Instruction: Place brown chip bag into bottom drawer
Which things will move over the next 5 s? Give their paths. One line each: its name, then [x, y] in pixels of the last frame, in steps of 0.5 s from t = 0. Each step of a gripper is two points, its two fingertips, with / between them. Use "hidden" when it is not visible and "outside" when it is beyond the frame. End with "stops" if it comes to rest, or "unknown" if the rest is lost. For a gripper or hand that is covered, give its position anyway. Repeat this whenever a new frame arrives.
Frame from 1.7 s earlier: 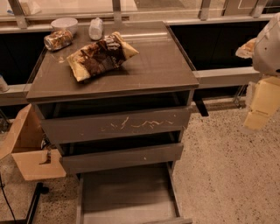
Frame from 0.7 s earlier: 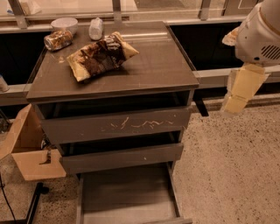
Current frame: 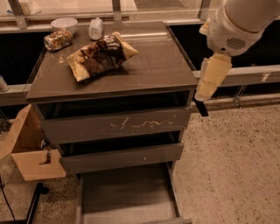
robot gripper: [200, 98]/[201, 31] [183, 93]/[182, 29] [171, 88]/[170, 26] [163, 82]/[162, 21] [154, 77]/[154, 17] [144, 72]/[142, 15] [133, 68]/[129, 13] [124, 66]/[119, 15] [119, 69]/[114, 22] [118, 71]/[114, 26] [118, 74]/[115, 30]

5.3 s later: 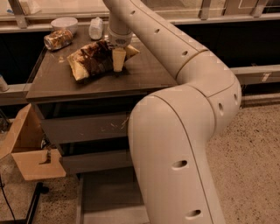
brown chip bag: [100, 57] [100, 58] [100, 57] [101, 56] [103, 55] [106, 53] [113, 49] [117, 50] [117, 55] [119, 63] [127, 80]
robot gripper: [117, 70]/[115, 35] [117, 66]/[116, 47] [117, 63]/[116, 53] [119, 61]/[118, 51] [120, 59]/[120, 49] [123, 55]/[123, 47] [130, 51]/[129, 42] [136, 53]/[136, 44] [136, 58]/[136, 48] [139, 66]/[139, 56] [148, 83]/[147, 73]

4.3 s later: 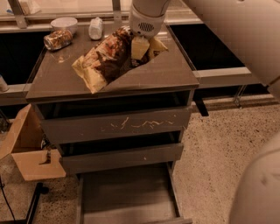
brown chip bag: [117, 57] [125, 74] [132, 91] [140, 106] [142, 115] [142, 123] [142, 129] [143, 135] [142, 142] [144, 151] [144, 157]
robot gripper: [136, 60]/[136, 50] [145, 78]/[145, 67] [154, 95]/[153, 85] [162, 110]/[162, 100] [164, 119]/[163, 109] [163, 125]/[162, 116] [163, 130]/[163, 121] [164, 136]/[164, 127] [162, 142]/[162, 134] [163, 151]/[163, 143] [162, 157]/[161, 149]

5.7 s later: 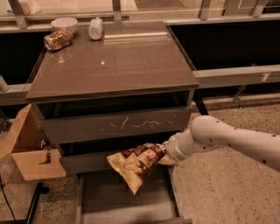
brown chip bag: [141, 164] [139, 170] [137, 174] [137, 179] [135, 183] [134, 188] [133, 193] [130, 197] [128, 199] [128, 199] [128, 197]
robot gripper: [159, 162]/[159, 155] [157, 168]/[156, 162] [155, 173]/[155, 166] [154, 177]/[153, 171] [152, 182]/[151, 176] [150, 187]/[149, 181] [148, 192]/[147, 186] [145, 195]/[144, 190] [143, 197]/[143, 192] [143, 197]/[142, 191] [142, 195]/[142, 189]

